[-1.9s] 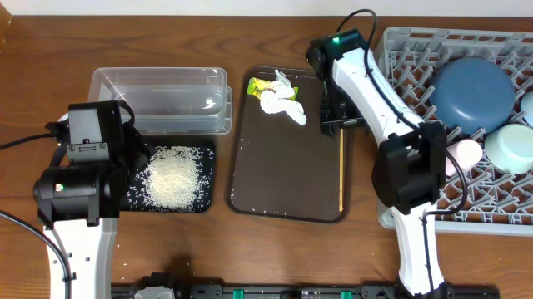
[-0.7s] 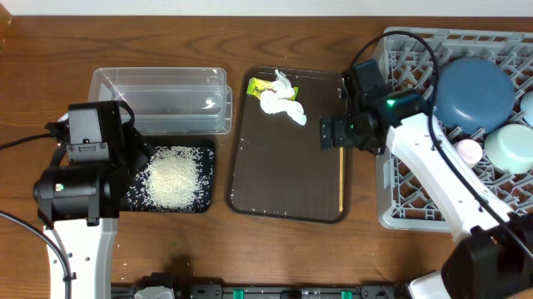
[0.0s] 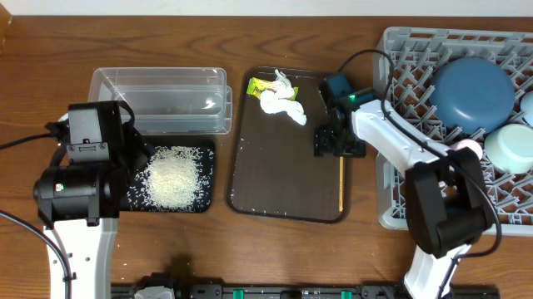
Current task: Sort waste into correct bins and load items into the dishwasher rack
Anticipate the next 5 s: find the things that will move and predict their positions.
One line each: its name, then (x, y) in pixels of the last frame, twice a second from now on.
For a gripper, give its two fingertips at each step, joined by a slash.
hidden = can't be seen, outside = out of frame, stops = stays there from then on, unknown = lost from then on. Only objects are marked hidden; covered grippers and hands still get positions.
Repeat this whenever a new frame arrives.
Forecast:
wooden chopstick: (341, 156) (341, 156) (340, 155) (356, 141) (400, 107) (395, 101) stops
robot's right gripper: (321, 153)/(348, 154) (322, 154)/(344, 155) (338, 153)/(339, 153) (366, 116)/(366, 116) (414, 86)/(415, 86) (389, 86)/(421, 88) (302, 77)/(339, 65) (278, 95)/(312, 85) (329, 60)/(378, 57) (452, 85)/(501, 103) (456, 85)/(505, 105)

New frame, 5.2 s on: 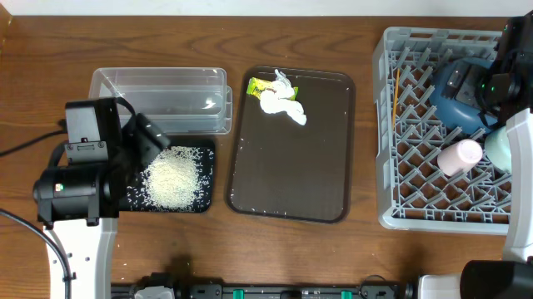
robot's left gripper: (126, 162)/(157, 131) (211, 106)/(239, 85) (246, 99)/(283, 89) (274, 101)/(310, 109) (259, 98)/(295, 95) (264, 99)/(299, 94) (265, 106)/(295, 101) (271, 113)/(276, 113) (254, 76)/(255, 76) (155, 68)/(179, 50) (196, 62)/(223, 47)

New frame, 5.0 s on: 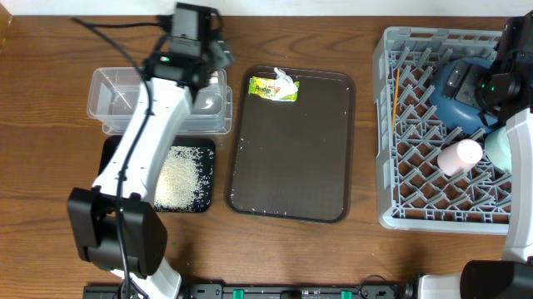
small crumpled white napkin: (285, 84) (285, 84) hidden hidden hidden hidden hidden (166, 109) hidden hidden (164, 110)
robot's left gripper: (196, 62)/(223, 47) (242, 69)/(271, 60) (270, 78)/(298, 78) (269, 86)/(293, 87) (280, 89)/(280, 89) (264, 43)/(265, 43) (176, 53)/(183, 50) (158, 76)/(183, 56) (231, 74)/(261, 60) (260, 81)/(289, 66) (263, 85)/(283, 58)

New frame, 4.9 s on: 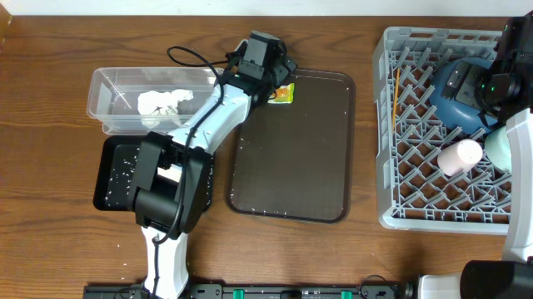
yellow-green snack wrapper: (269, 92) (269, 92) (269, 92) (271, 94) (284, 106) (286, 109) (286, 110) (286, 111) (286, 111) (286, 105) (285, 71)
robot's left gripper: (266, 86)/(286, 59) (267, 64)/(271, 58) (271, 67)/(271, 66) (268, 78)/(269, 77) (272, 93)/(272, 93) (263, 119)/(264, 118) (263, 95)/(292, 89) (266, 103)/(296, 109) (266, 113)/(294, 119) (272, 117)/(287, 120) (279, 103)/(279, 103)

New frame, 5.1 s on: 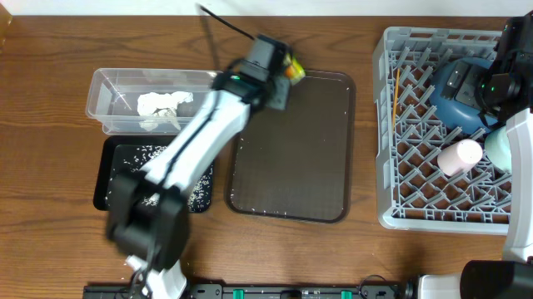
yellow-green snack wrapper: (285, 65) hidden (167, 90) (184, 102) (195, 110) stops
robot's left gripper: (270, 85)/(271, 85) (168, 86)/(169, 85) (153, 93)/(154, 89) (150, 104)/(158, 85) (137, 123)/(149, 102) (122, 228)/(151, 191) (120, 244)/(152, 203) (144, 203)/(177, 178) (162, 166)/(197, 162) (167, 170)/(204, 171) (150, 171)/(190, 169)

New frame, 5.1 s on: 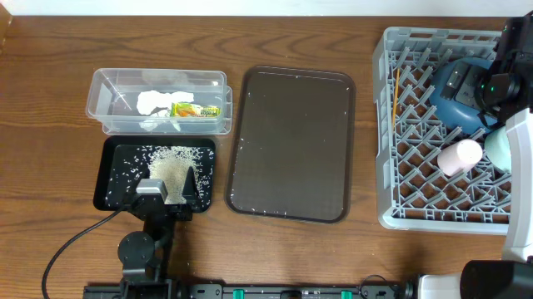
robot's right gripper: (455, 86)/(504, 106) (455, 86)/(504, 106) (455, 86)/(504, 106) (474, 83)/(528, 107) (424, 124)/(468, 139) (403, 161)/(443, 166) (406, 162)/(450, 166) (406, 167)/(450, 172) stops

